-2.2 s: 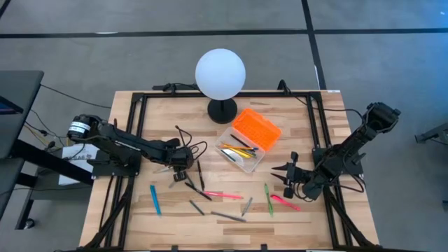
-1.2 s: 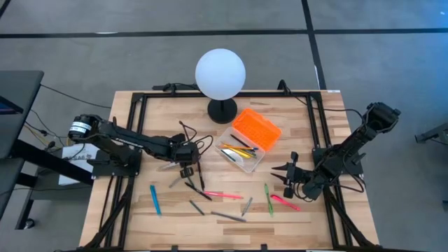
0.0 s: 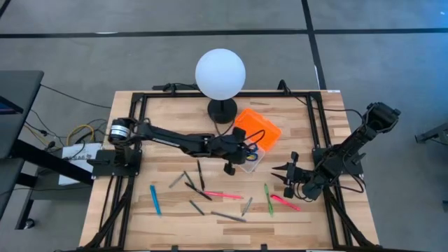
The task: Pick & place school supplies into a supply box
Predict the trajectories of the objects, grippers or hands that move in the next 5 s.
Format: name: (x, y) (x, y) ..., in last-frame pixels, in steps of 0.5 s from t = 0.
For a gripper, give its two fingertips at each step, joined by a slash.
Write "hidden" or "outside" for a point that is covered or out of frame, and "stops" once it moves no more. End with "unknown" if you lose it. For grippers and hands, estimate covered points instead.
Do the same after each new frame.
pink pen: (286, 202) (286, 202) (286, 202) (286, 202) (286, 202) (286, 202) (286, 202) (290, 202) (289, 199) (286, 196) (278, 188)
robot's left gripper: (250, 150)/(249, 154) (248, 149)/(247, 153) (246, 147)/(244, 154) (220, 157)/(219, 165) (205, 166)/(205, 174) (200, 172)/(201, 179) (200, 172)/(201, 180) (200, 173)/(201, 180) (200, 173)/(201, 180) (200, 173)/(201, 180) (208, 178)/(209, 186)
robot's right gripper: (271, 173)/(272, 169) (271, 174)/(272, 169) (271, 174)/(272, 170) (273, 189)/(273, 185) (280, 207)/(279, 203) (278, 201)/(278, 198) (282, 204)/(283, 199) (284, 202)/(285, 197) (282, 199)/(283, 194) (279, 194)/(279, 191) (272, 189)/(273, 186)

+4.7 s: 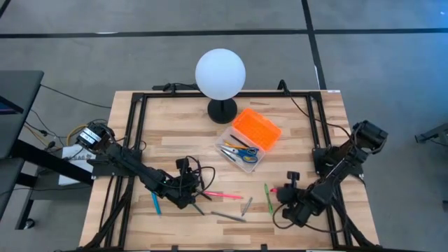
pink pen: (285, 195) (273, 184) (253, 160) (247, 160) (241, 160) stops
black pen: (200, 175) (200, 175) (200, 175) (200, 175) (200, 175) (200, 175) (200, 175) (201, 175) (201, 174) (205, 168) (214, 160)
robot's left gripper: (200, 173)/(201, 180) (215, 180)/(215, 188) (229, 157)/(230, 166) (228, 142)/(231, 150) (228, 139)/(231, 146) (228, 150)/(230, 158) (211, 172)/(211, 179) (200, 174)/(198, 181) (204, 170)/(202, 177) (202, 164)/(201, 170) (201, 168)/(201, 169)
robot's right gripper: (279, 193)/(279, 191) (265, 182)/(266, 179) (247, 155)/(248, 152) (233, 150)/(234, 147) (233, 152)/(233, 148) (242, 159)/(243, 156) (248, 177)/(248, 174) (266, 185)/(267, 182) (271, 185)/(272, 182) stops

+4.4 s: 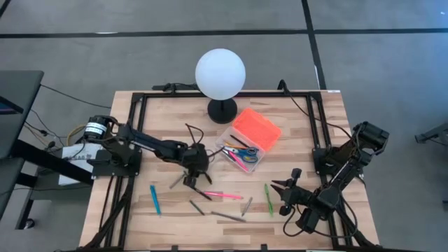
black pen: (204, 170) (212, 162) (220, 153) (228, 145) (232, 143) (236, 142) stops
robot's left gripper: (203, 164)/(202, 171) (201, 168)/(200, 169) (211, 168)/(211, 169) (230, 148)/(230, 149) (233, 145)/(233, 146) (233, 142)/(232, 146) (225, 155)/(224, 161) (207, 173)/(207, 179) (199, 169)/(201, 175) stops
robot's right gripper: (271, 184)/(272, 181) (271, 184)/(272, 181) (272, 183)/(273, 180) (272, 183)/(273, 180) (271, 182)/(272, 179) (271, 182)/(272, 179) (271, 184)/(272, 181) (268, 190)/(269, 187) (266, 194)/(268, 191) (265, 196)/(266, 193) (265, 198)/(266, 196)

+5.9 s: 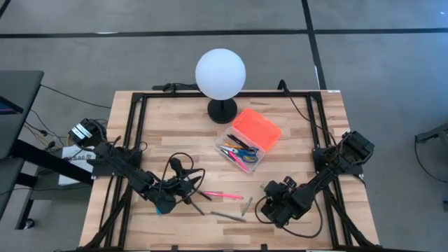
green pen: (270, 199) (271, 199) hidden hidden hidden hidden hidden (233, 159) stops
robot's left gripper: (200, 170)/(201, 176) (200, 170)/(201, 177) (200, 170)/(201, 176) (200, 170)/(201, 176) (199, 170)/(201, 176) (199, 170)/(201, 176) (199, 171)/(201, 177) (199, 171)/(201, 177) (199, 173)/(200, 179) (197, 181)/(197, 188) (199, 186)/(198, 192)
robot's right gripper: (268, 198)/(273, 191) (275, 199)/(277, 195) (277, 197)/(278, 195) (274, 195)/(274, 194) (269, 185)/(269, 185) (243, 156)/(244, 156) (241, 146)/(242, 145) (238, 146)/(240, 143) (248, 145)/(250, 140) (271, 164)/(273, 160) (273, 177)/(275, 173)

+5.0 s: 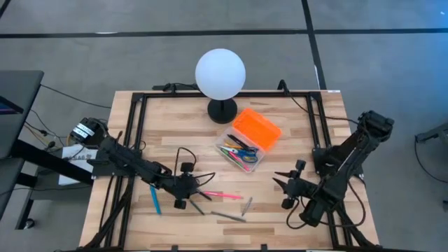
black pen: (198, 191) (198, 191) (198, 191) (199, 191) (200, 192) (211, 186) (232, 157) (237, 147) stops
robot's left gripper: (199, 186)/(198, 192) (199, 185)/(197, 191) (200, 189)/(199, 195) (196, 191)/(196, 192) (198, 194)/(197, 195) (213, 187)/(213, 188) (234, 158)/(234, 159) (237, 148)/(237, 149) (236, 148)/(236, 149) stops

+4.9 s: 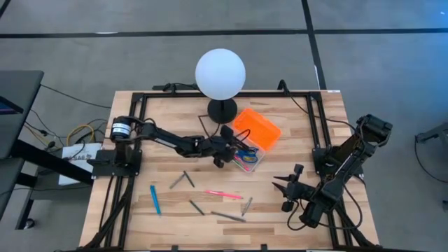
robot's left gripper: (238, 143)/(236, 148) (217, 160)/(217, 166) (197, 185)/(198, 191) (191, 185)/(193, 191) stops
robot's right gripper: (272, 182)/(274, 177) (271, 179)/(272, 174) (260, 197)/(259, 192) (252, 209)/(250, 204) (246, 211)/(244, 207) (247, 210)/(244, 206) (250, 205)/(250, 205) (262, 200)/(262, 199) (274, 192)/(274, 192) (264, 189)/(264, 189) (247, 155)/(247, 155)

